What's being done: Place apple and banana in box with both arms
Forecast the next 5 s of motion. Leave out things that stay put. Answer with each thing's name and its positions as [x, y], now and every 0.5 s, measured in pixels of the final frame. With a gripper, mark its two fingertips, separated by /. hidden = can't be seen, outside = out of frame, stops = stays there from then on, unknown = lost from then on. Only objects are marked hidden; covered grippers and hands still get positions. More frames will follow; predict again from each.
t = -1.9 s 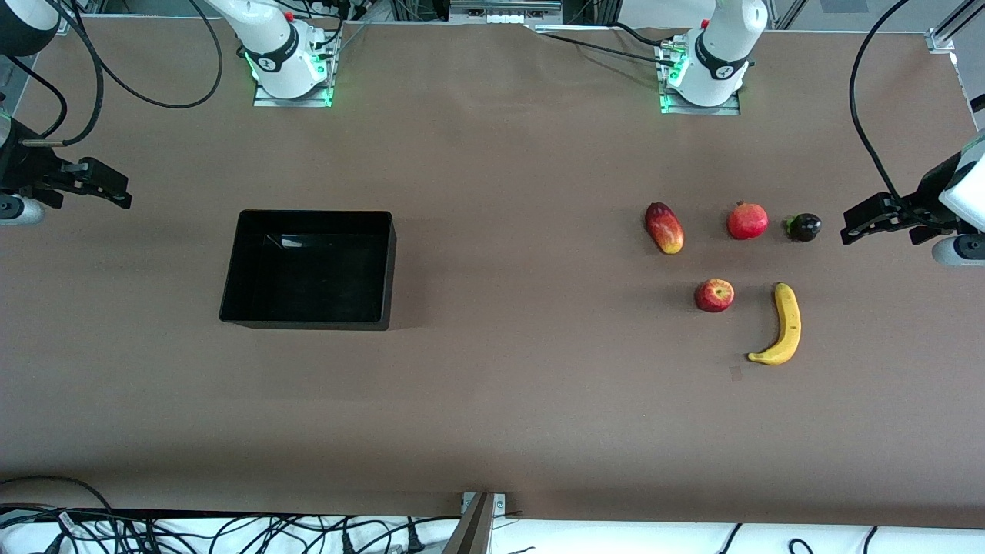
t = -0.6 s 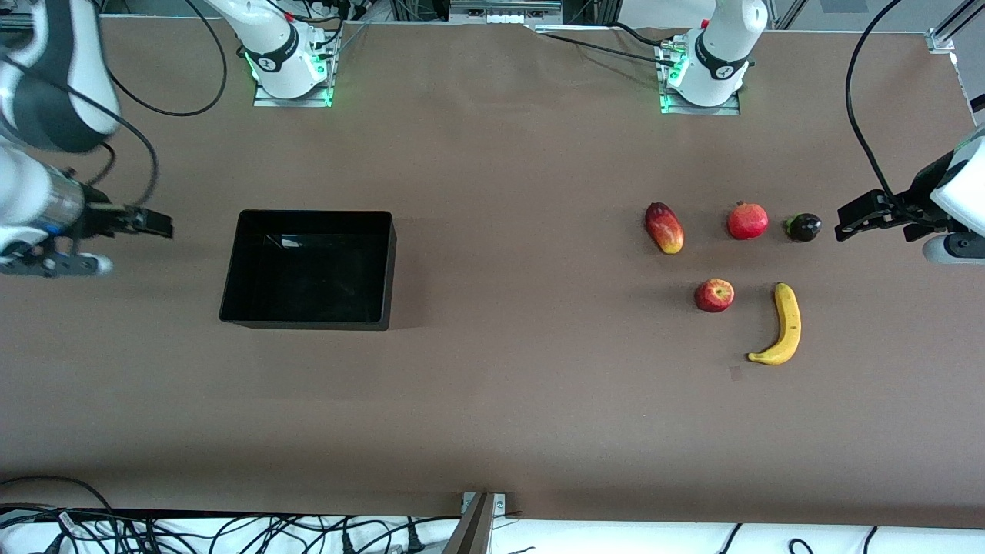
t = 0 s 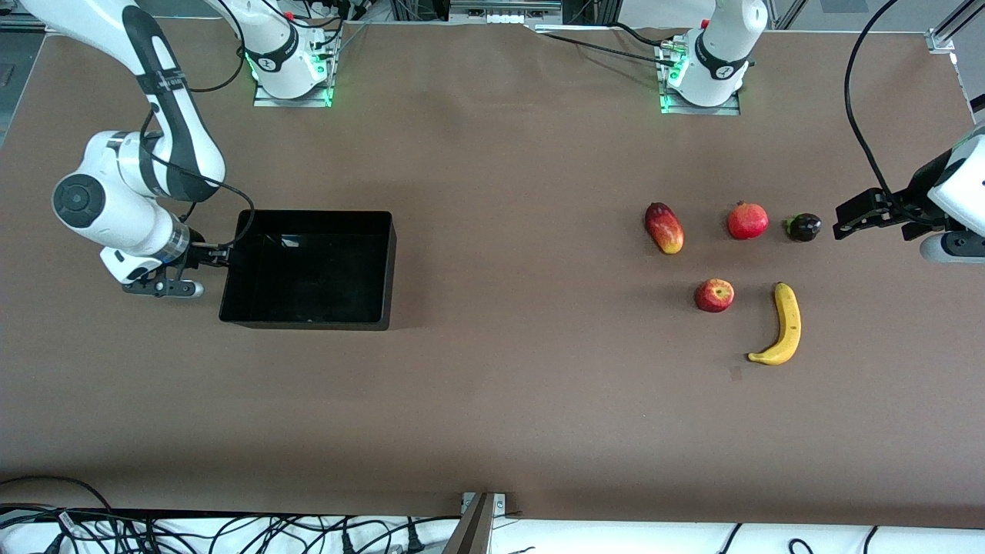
black box: [309, 269] [309, 269] [309, 269] [336, 276] [449, 258] [545, 249] [566, 253] [572, 259] stops
robot's right gripper: [197, 264]/[238, 267] [224, 269]/[249, 270] [241, 270]/[243, 270] [258, 282]/[259, 281] [356, 274]/[357, 274] [470, 256]/[472, 256] [493, 257]/[495, 257] [491, 261]/[514, 260] [377, 255]/[429, 260] [174, 250]/[233, 250] [77, 216]/[137, 219]

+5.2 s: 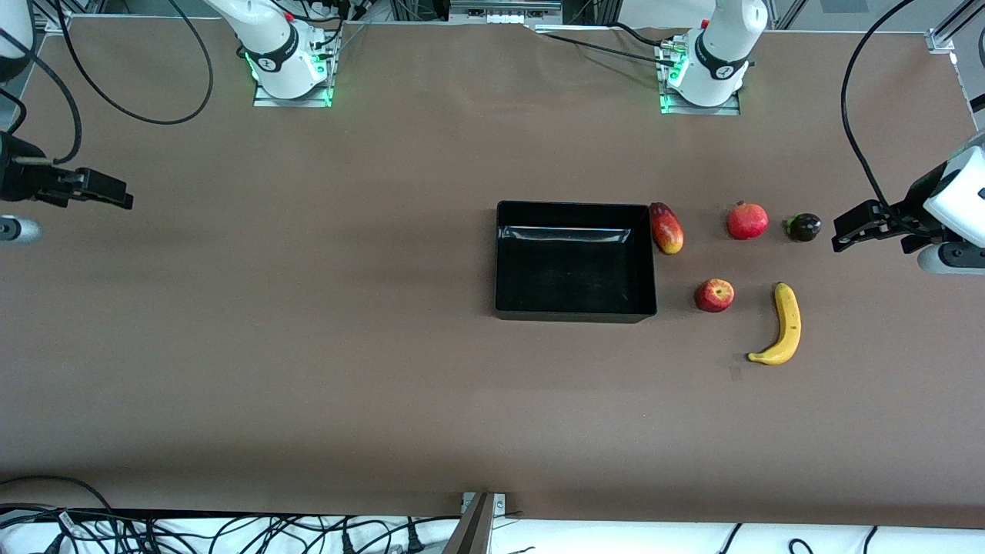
robot's left gripper: [837, 246]/[900, 247] [843, 244]/[908, 245] [831, 229]/[895, 231] [817, 227]/[881, 232] [813, 230]/[879, 235] [815, 229]/[882, 234] [829, 224]/[895, 226] [794, 249]/[850, 251] [736, 278]/[784, 283] [703, 287]/[746, 295] [693, 287]/[733, 296]

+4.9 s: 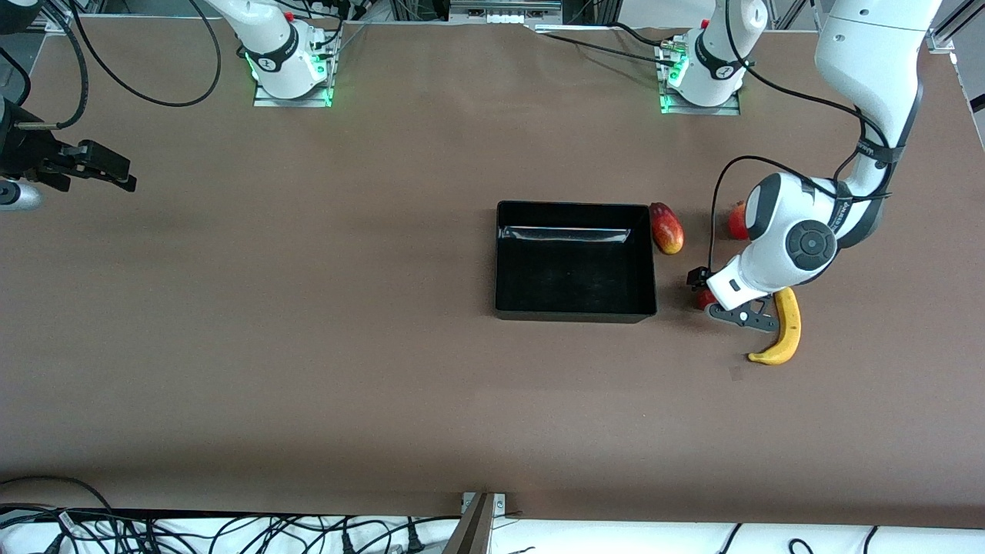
red apple: [714, 295] [714, 295] [686, 284] [620, 256] [569, 235] hidden hidden [525, 255] stops
robot's left gripper: [695, 287]/[735, 297] [694, 289]/[725, 296] [702, 296]/[733, 303] [602, 251]/[635, 252] [531, 243]/[561, 241] [518, 254]/[547, 253] [508, 249]/[538, 247] [517, 257]/[558, 252] [653, 285]/[698, 290] [724, 313]/[766, 328] [759, 325]/[802, 344]

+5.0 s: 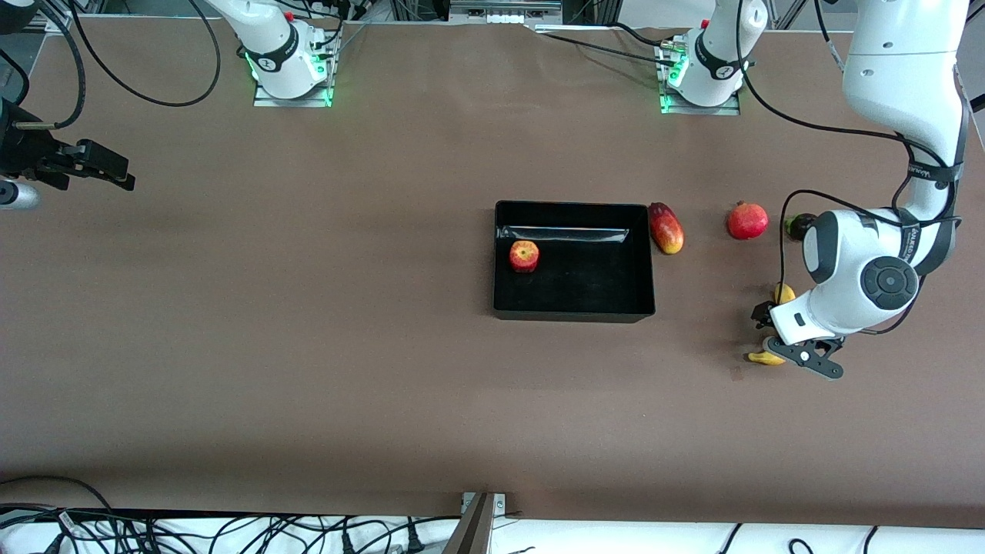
yellow banana: [783, 326] [783, 326] [777, 324] [771, 321] [714, 299] [623, 264] [594, 252] [596, 261] stops
robot's left gripper: [761, 326]/[804, 345] [767, 324]/[808, 343] [773, 327]/[804, 342] [781, 331]/[796, 338] [716, 304]/[730, 315] [605, 255]/[618, 265] [598, 257]/[610, 266] [599, 262]/[611, 271] [592, 260]/[618, 278] [650, 255]/[696, 276] [769, 219]/[828, 231]

